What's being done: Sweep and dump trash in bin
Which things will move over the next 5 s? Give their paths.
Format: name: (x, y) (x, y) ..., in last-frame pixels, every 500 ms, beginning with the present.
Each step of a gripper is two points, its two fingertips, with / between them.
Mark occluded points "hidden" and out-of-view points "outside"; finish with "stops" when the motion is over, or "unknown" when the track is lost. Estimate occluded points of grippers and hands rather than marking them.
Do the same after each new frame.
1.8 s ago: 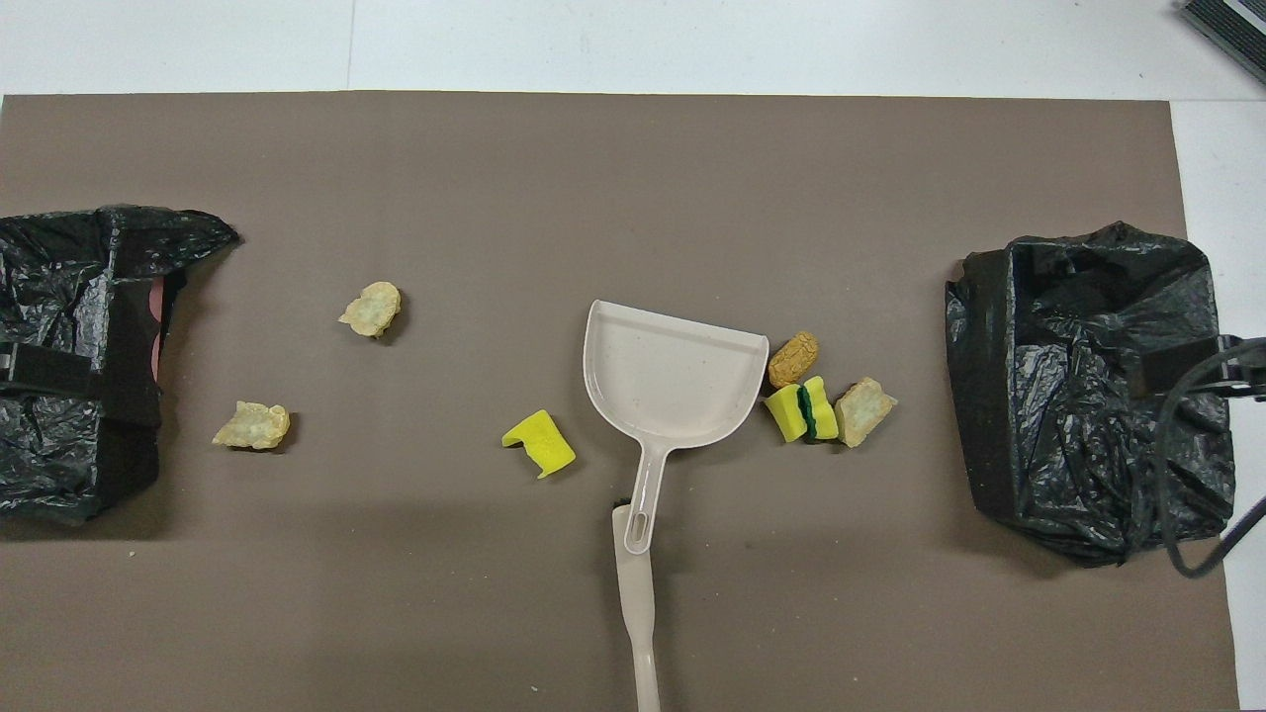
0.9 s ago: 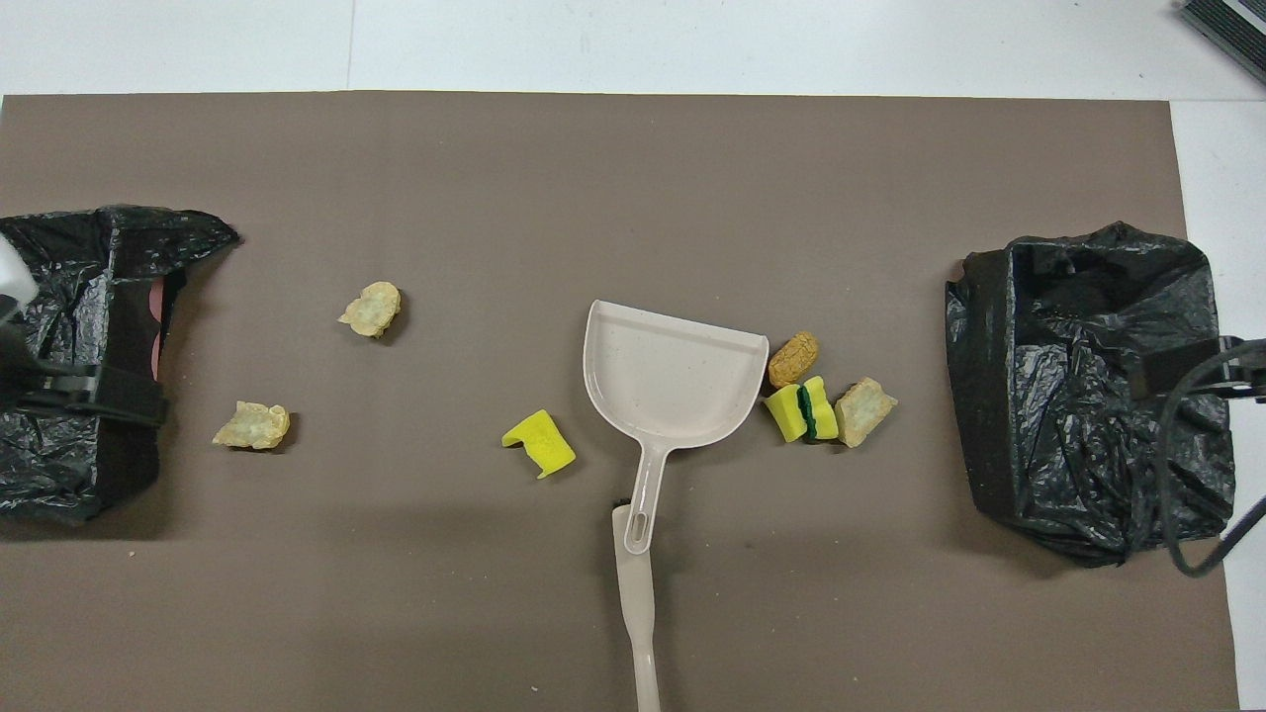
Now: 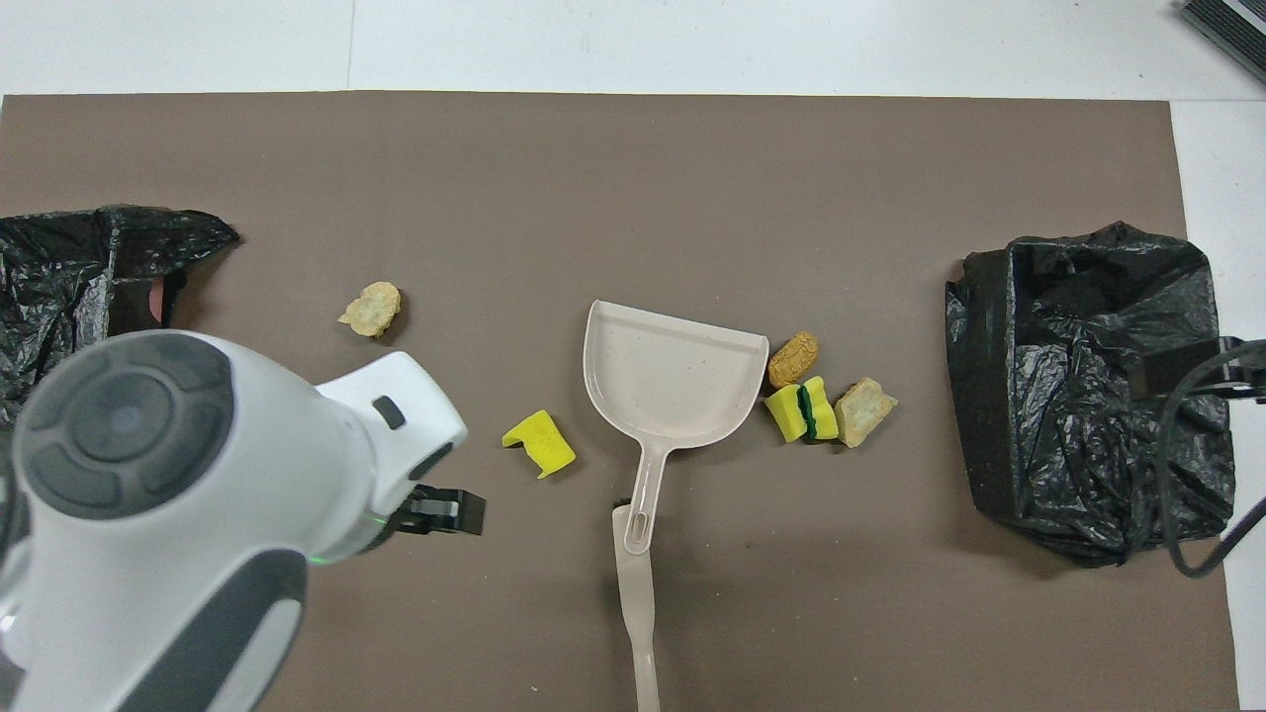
beige hand brush: (639, 621) (639, 621) (639, 621) (639, 621) (628, 624) (562, 623) (398, 538) (273, 480) (243, 451) (306, 417) (364, 415)
small croissant piece: (372, 309) (372, 309) (372, 309) (372, 309) (372, 309) (372, 309) (372, 309) (372, 309) (372, 309) (375, 308) (415, 306)
striped pastry piece: hidden (253, 425) (253, 425) (253, 425) (253, 425) (253, 425) (253, 425) hidden hidden (327, 396) (402, 383)
robot's left gripper: (542, 555)/(441, 550) (639, 599)/(553, 599) (667, 635)/(590, 634) (678, 666)/(606, 666) (647, 677)/(627, 678) (547, 662)/(525, 669) (411, 559)/(391, 571) (298, 516)/(279, 530) (285, 489)/(265, 500) (343, 454)/(323, 460) (379, 461)/(359, 459)
robot's right gripper: (1255, 389)/(1138, 387) (1254, 389)/(1138, 387) (1254, 389)/(1138, 388) (1264, 402)/(1149, 399) outside/(1151, 405) (1264, 406)/(1151, 405) (1194, 399)/(1081, 401) (875, 385)/(782, 379) (681, 458)/(604, 446) (680, 495)/(608, 483) (651, 495)/(626, 490)

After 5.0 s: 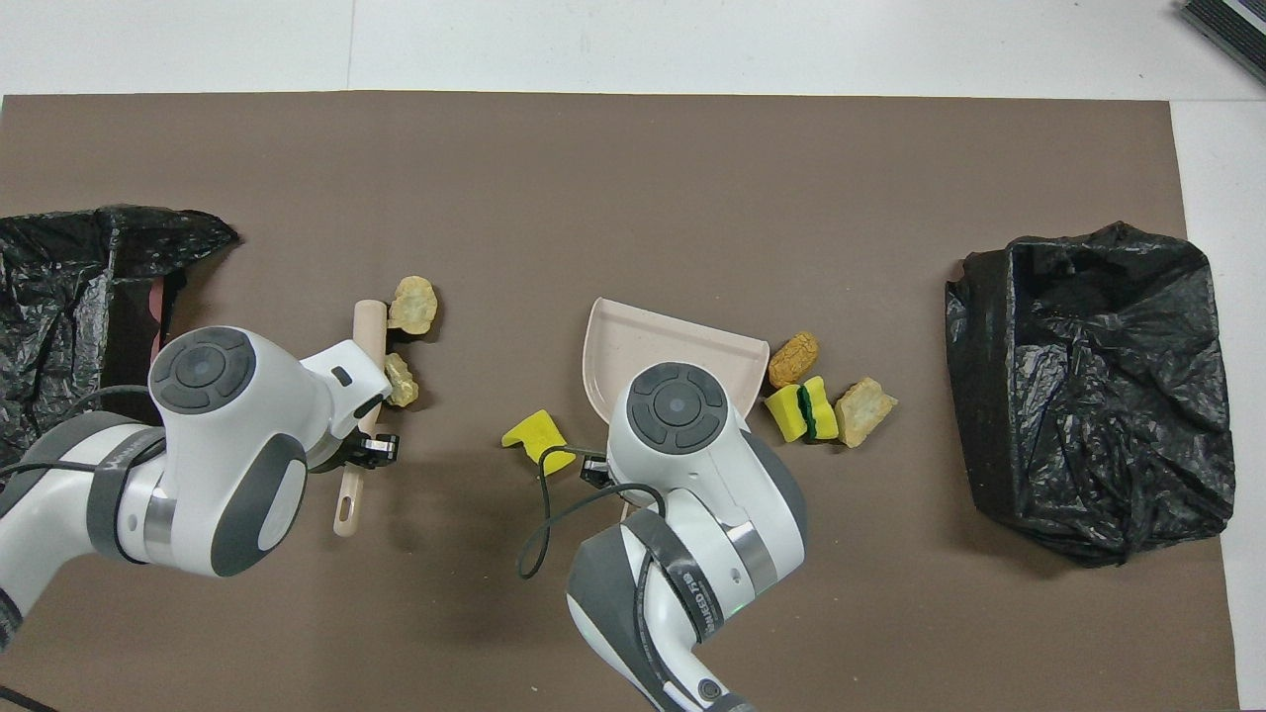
beige dustpan: (671, 390) (659, 364) (653, 393) (677, 427) (679, 454) (659, 466) stops
beige hand brush: (358, 411) (439, 457) (406, 437) (378, 409) (398, 416) (469, 464) (524, 499) (494, 503) (486, 512) (529, 542) (534, 514)
small croissant piece: (411, 305) (455, 326) (451, 315) (450, 317) (477, 330) (531, 351) (555, 361) stops
striped pastry piece: (396, 380) (480, 421) (483, 421) (483, 421) (488, 437) (497, 461) hidden (568, 500) (568, 500) (599, 499) (628, 503)
yellow sponge scrap: (540, 443) (540, 443) (548, 445) (548, 445) (547, 453) (552, 484) (587, 525) (601, 533) (607, 536) (628, 532) (650, 523)
robot's left gripper: (373, 458)/(354, 457) (436, 502)/(417, 496) (402, 480)/(382, 475) (352, 439)/(332, 435) (405, 461)/(387, 455) (498, 528)/(479, 522) (556, 565)/(536, 560) (497, 528)/(475, 528) (515, 565)/(494, 566) (571, 614)/(551, 607) (494, 509)/(474, 505)
robot's right gripper: (651, 495)/(626, 490) (700, 472)/(674, 478) (765, 452)/(751, 474) (807, 449)/(804, 475) (782, 480)/(774, 505) (775, 493)/(769, 518) stops

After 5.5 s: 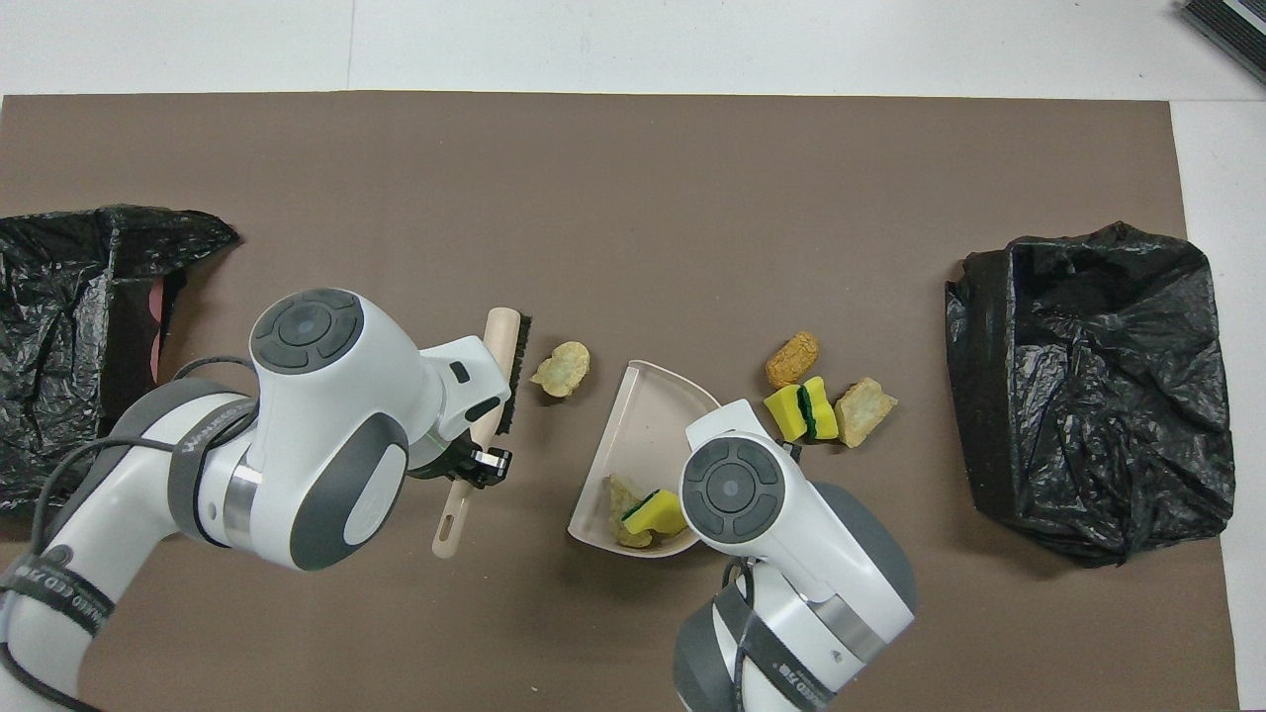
beige dustpan: (663, 467) (663, 467) (667, 463) (708, 431) (811, 398) (1085, 374) (1232, 404) (1243, 408) (1251, 411) (1191, 401) (1064, 374)
beige hand brush: (481, 425) (511, 445) (576, 511) (502, 468) (517, 480) (569, 518) (566, 536) stops
small croissant piece: (562, 368) (581, 377) (692, 418) (739, 396) (840, 365) (1106, 343) (1221, 353) (1089, 369) (1080, 394) hidden (1080, 394)
striped pastry piece: (627, 512) (628, 513) (636, 512) (677, 481) (769, 450) (1036, 432) (1165, 461) (1065, 477) (1052, 481) stops
yellow sponge scrap: (655, 514) (655, 514) (664, 512) (711, 477) (808, 448) (1082, 430) (1207, 447) (1062, 427) (1058, 429) hidden (1058, 429)
robot's left gripper: (489, 464)/(470, 460) (556, 550)/(539, 539) (528, 535)/(510, 526) (507, 513)/(486, 511) (570, 549)/(550, 550) (577, 567)/(556, 569) (580, 545)/(506, 555) (472, 424)/(392, 439) (293, 347)/(205, 360) (198, 353)/(96, 355) (179, 345)/(72, 347)
robot's right gripper: (778, 496)/(770, 520) (778, 496)/(770, 520) (779, 496)/(771, 520) (837, 473)/(826, 498) (1105, 446)/(1090, 474) outside outside outside outside (1260, 455)/(1239, 487) (940, 446)/(908, 458)

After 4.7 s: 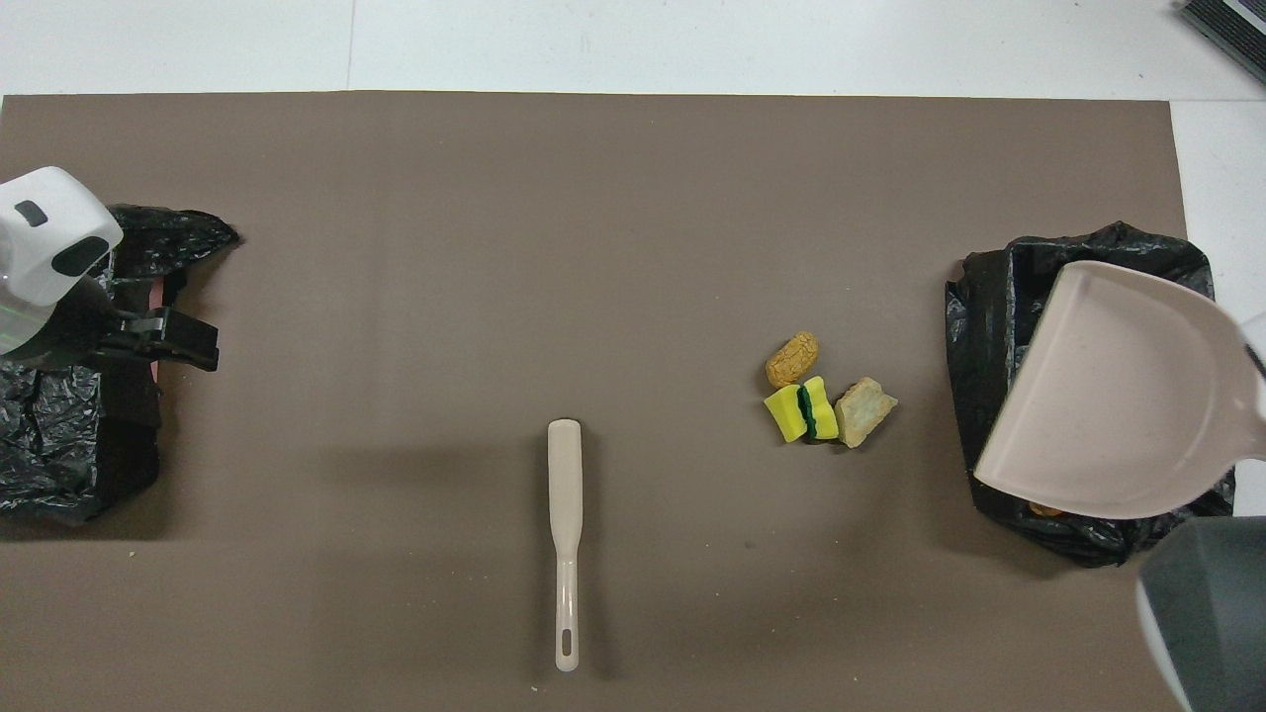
beige dustpan: (1132, 394) (1000, 356) (669, 260) (587, 242) (582, 243) (582, 243) (582, 243) (582, 243) (582, 243) (581, 242) (565, 234)
beige hand brush: (566, 536) (566, 536) (566, 536) (566, 536) (566, 536) (566, 536) (566, 536) (566, 536) (566, 536) (613, 528) (728, 505)
robot's left gripper: (183, 344)/(78, 347) (177, 345)/(70, 347) (174, 349)/(66, 352) (159, 353)/(51, 356) (169, 351)/(60, 353) (342, 313)/(244, 312) (539, 313)/(459, 313) (610, 344)/(538, 347) (619, 337)/(547, 342) (596, 339)/(569, 341) (525, 312)/(500, 308)
robot's right gripper: (1107, 465)/(1077, 486) (797, 397)/(765, 402) (621, 353)/(595, 354) (598, 342)/(574, 342) (624, 326)/(546, 322) (612, 460)/(525, 465) (602, 584)/(522, 595) (596, 587)/(534, 596) (576, 596)/(555, 599) (639, 587)/(616, 588) (829, 560)/(804, 563)

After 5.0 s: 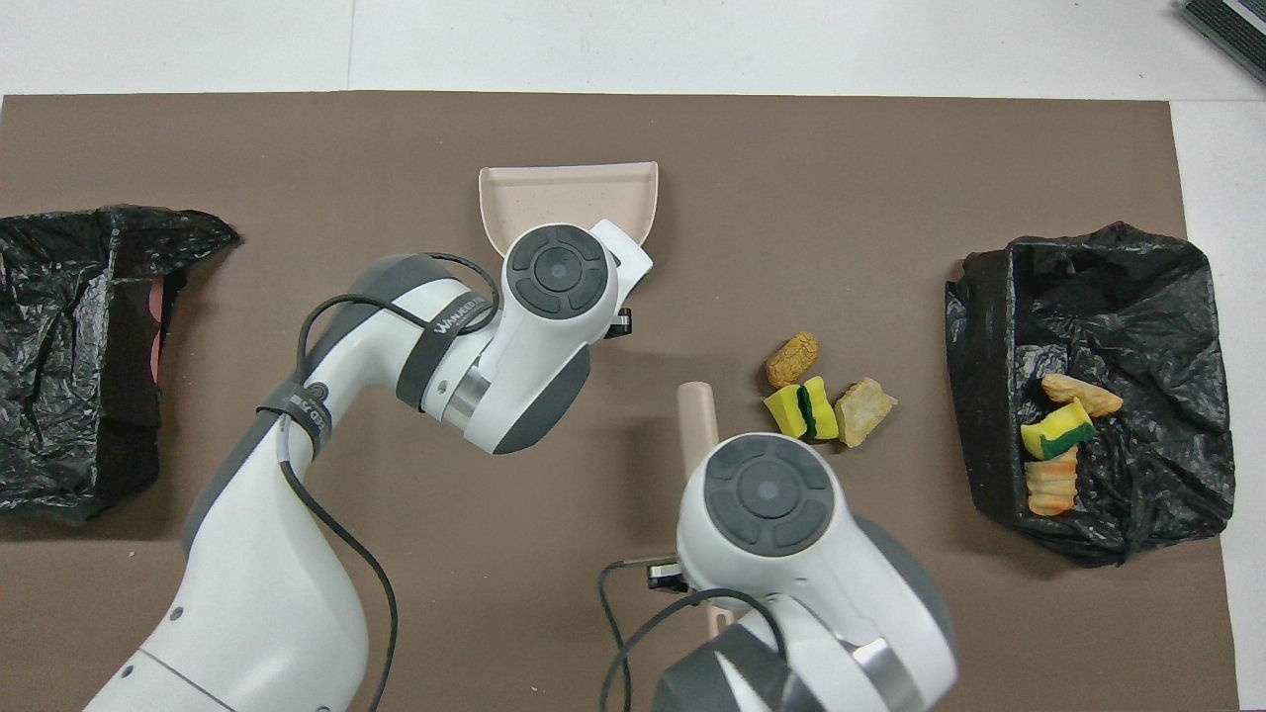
beige dustpan: (570, 233) (505, 239) (524, 258) (568, 329) (601, 384) (628, 414) (620, 392) (574, 353) (425, 299) (245, 298) (80, 332)
beige hand brush: (710, 512) (932, 420) (921, 422) (845, 437) (782, 453) (728, 443) (798, 437) (756, 481) (669, 540) (645, 560) (651, 561)
brown nugget: (793, 358) (793, 358) (793, 358) (760, 360) (728, 364) (655, 362) (636, 337) (589, 298) (444, 243) (271, 238) (93, 268)
yellow and green sponge chunk: (801, 409) (801, 409) (801, 409) (764, 414) (728, 419) (626, 452) (608, 432) (559, 393) (407, 346) (226, 344) hidden
pale bread wedge: (863, 411) (863, 411) (861, 411) (810, 426) (764, 439) (668, 435) (659, 414) (613, 378) (467, 328) (288, 324) (103, 357)
robot's left gripper: (535, 310)/(510, 308) (426, 321)/(406, 305) (426, 326)/(419, 302) (479, 405)/(476, 380) (500, 438)/(498, 413) (516, 437)/(514, 412) (486, 408)/(482, 384) (398, 357)/(395, 331) (227, 321)/(224, 294) (41, 346)/(40, 318) outside
robot's right gripper: (816, 567)/(791, 571) (969, 477)/(945, 482) (900, 493)/(878, 496) (805, 507)/(785, 509) (720, 513)/(700, 513) (745, 514)/(723, 514) (814, 524)/(789, 526) (722, 592)/(698, 594) (640, 628)/(618, 629) (658, 622)/(626, 622) (725, 521)/(648, 515)

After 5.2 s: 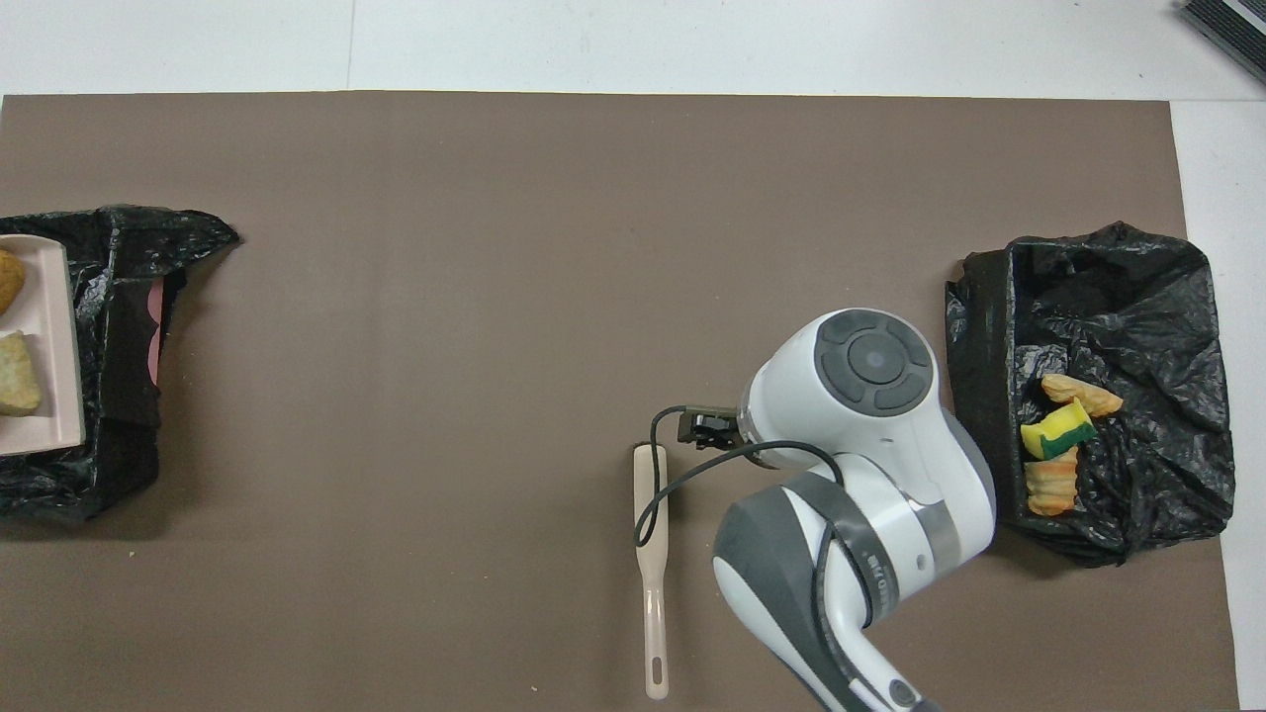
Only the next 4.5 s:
beige dustpan: (0, 350) hidden hidden hidden (0, 307) (127, 267) (307, 236) (466, 206) (546, 229) (643, 267)
brown nugget: (0, 283) hidden hidden (10, 312) hidden hidden hidden hidden (10, 312) (10, 312)
pale bread wedge: (8, 376) hidden hidden (67, 358) (67, 358) (67, 358) (67, 358) hidden (67, 358) (67, 358)
robot's left gripper: outside outside outside outside outside outside (222, 345)/(193, 329) (435, 342)/(404, 333) (577, 358)/(550, 352) (644, 386)/(620, 383)
robot's right gripper: (778, 455)/(700, 444) (892, 370)/(805, 353) (1122, 344)/(1018, 328) outside/(1196, 347) outside/(1194, 357) outside/(1189, 371) outside/(1185, 374) stops

